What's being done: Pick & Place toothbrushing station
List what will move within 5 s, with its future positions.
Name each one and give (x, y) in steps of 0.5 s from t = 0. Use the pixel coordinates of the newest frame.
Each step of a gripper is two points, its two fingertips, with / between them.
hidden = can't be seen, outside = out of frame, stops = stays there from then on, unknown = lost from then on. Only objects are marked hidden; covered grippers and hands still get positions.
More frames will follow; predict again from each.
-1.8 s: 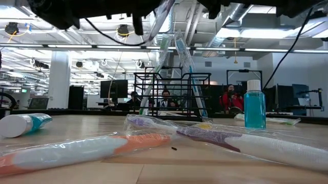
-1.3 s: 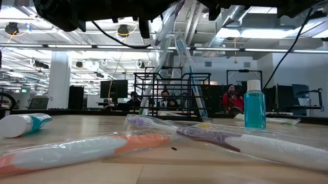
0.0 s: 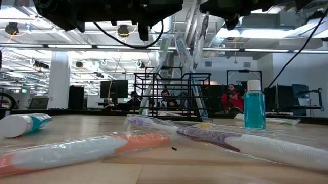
wrapped purple and white toothbrush: (202, 27) (202, 51) (199, 73) (199, 75) (201, 75) (203, 76) stops
robot's right gripper: (200, 9)/(200, 9) (198, 30)/(198, 30) (191, 52)/(191, 52) (191, 57)/(191, 59) (192, 55)/(192, 58) (203, 42)/(202, 47) (224, 38)/(222, 44) (250, 42)/(245, 49) (260, 62)/(255, 65) (260, 71)/(255, 75) (255, 84)/(252, 87)

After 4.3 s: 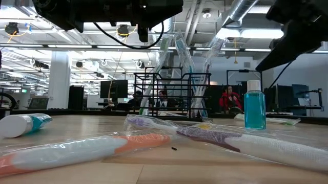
blue mouthwash bottle: (255, 105) (255, 105) (254, 105) (252, 101) (242, 79) (219, 50) (198, 38) (183, 48) (170, 59) (169, 66) (169, 75)
robot's left gripper: (182, 7)/(183, 3) (182, 7)/(183, 3) (182, 7)/(183, 3) (182, 7)/(183, 3) (182, 8)/(183, 3) (182, 6)/(183, 2) (175, 4)/outside (151, 1)/outside (146, 3)/(145, 1) stops
robot's right gripper: (261, 66)/(256, 71) (257, 79)/(253, 83) (253, 89)/(250, 90) (248, 88)/(247, 89) (241, 53)/(239, 56) (223, 12)/(221, 18) (195, 21)/(195, 26) (176, 30)/(176, 34) (170, 41)/(171, 44) (168, 53)/(169, 56) (167, 62)/(168, 65)

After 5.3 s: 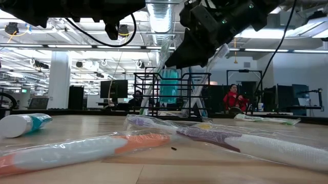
blue mouthwash bottle: (169, 83) (168, 86) (168, 93) (166, 97) stops
robot's left gripper: (146, 3)/(145, 2) (146, 3)/(145, 2) (146, 3)/(145, 1) (146, 3)/(145, 1) (146, 3)/(145, 1) (144, 1)/outside (113, 15)/(112, 13) (97, 44)/(90, 38) (88, 60)/(79, 56) (81, 73)/(71, 69) (61, 80)/(47, 76)
robot's right gripper: (166, 65)/(168, 67) (166, 67)/(167, 70) (167, 68)/(168, 72) (167, 69)/(168, 71) (177, 51)/(177, 54) (199, 29)/(198, 33) (224, 27)/(222, 30) (232, 36)/(231, 39) (234, 38)/(233, 41) (239, 43)/(237, 46) (241, 46)/(239, 48)

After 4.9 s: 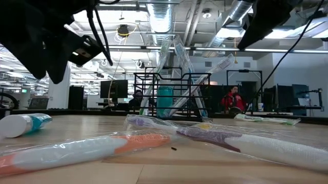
robot's left gripper: (61, 80)/(48, 75) (60, 82)/(46, 79) (57, 93)/(40, 91) (41, 99)/(15, 97) (46, 98)/(0, 97) (41, 113)/outside (34, 121)/outside (24, 130)/outside (30, 133)/outside (38, 133)/(5, 137) (47, 132)/(26, 135)

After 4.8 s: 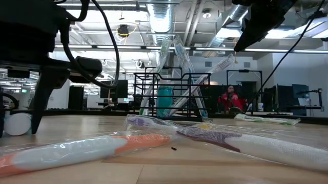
teal toothpaste tube with white cap: (18, 124) (35, 122) (74, 91) (118, 52) (162, 14) (168, 29) (174, 45) (178, 58) (178, 60) (178, 63) (181, 71)
robot's left gripper: (44, 132)/(22, 135) (51, 130)/(31, 132) (110, 65)/(96, 64) outside outside (175, 20)/(176, 15) (183, 33)/(186, 28) (182, 42)/(186, 38) (182, 43)/(186, 39) (183, 48)/(187, 44) (190, 59)/(194, 56)
robot's right gripper: (237, 48)/(236, 51) (237, 48)/(236, 50) (236, 48)/(235, 50) (234, 46)/(233, 48) (230, 46)/(230, 48) (228, 44)/(228, 46) stops

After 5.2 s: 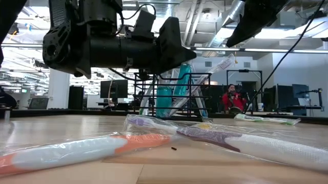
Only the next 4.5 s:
teal toothpaste tube with white cap: (182, 74) (182, 76) (180, 76) (179, 72) (179, 69) (180, 71) (180, 71) (179, 76) (177, 84) (173, 94)
robot's left gripper: (190, 58)/(195, 55) (188, 58)/(193, 55) (185, 56)/(190, 53) (184, 54)/(190, 50) (183, 54)/(190, 50) (184, 52)/(191, 48) (185, 52)/(191, 48) (184, 60)/(190, 57) (183, 63)/(190, 59) (183, 57)/(192, 52)

